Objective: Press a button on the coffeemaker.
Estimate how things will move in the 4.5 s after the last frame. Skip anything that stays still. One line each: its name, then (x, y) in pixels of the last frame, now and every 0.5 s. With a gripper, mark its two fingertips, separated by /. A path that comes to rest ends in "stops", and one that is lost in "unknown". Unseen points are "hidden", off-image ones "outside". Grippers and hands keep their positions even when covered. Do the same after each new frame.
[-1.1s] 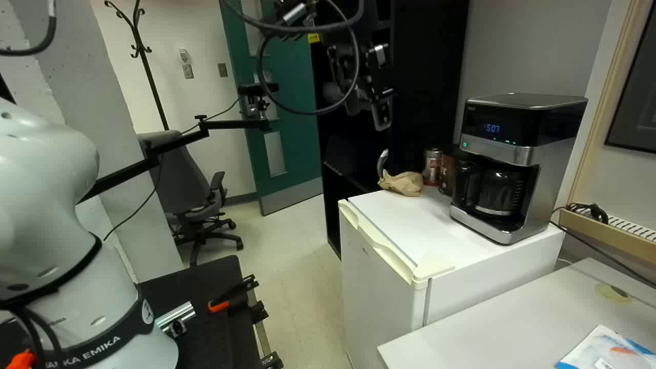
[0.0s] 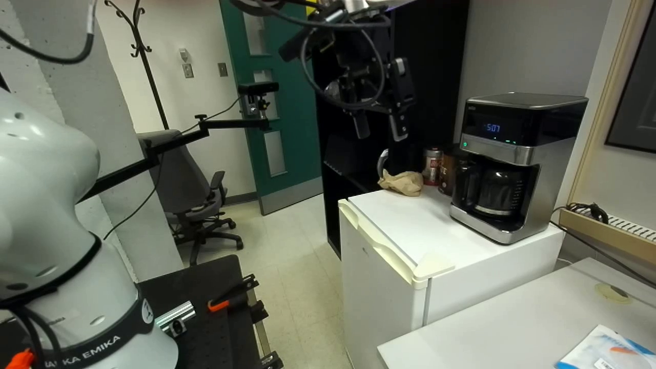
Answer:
black robot gripper: (401, 138)/(364, 136) (470, 125)/(450, 131) (511, 125)/(506, 129) (515, 136)/(511, 139) (512, 143)/(507, 145) (508, 145)/(503, 146) (505, 146)/(500, 147) (504, 149)/(498, 150) (498, 153)/(493, 154) (494, 156)/(489, 158)

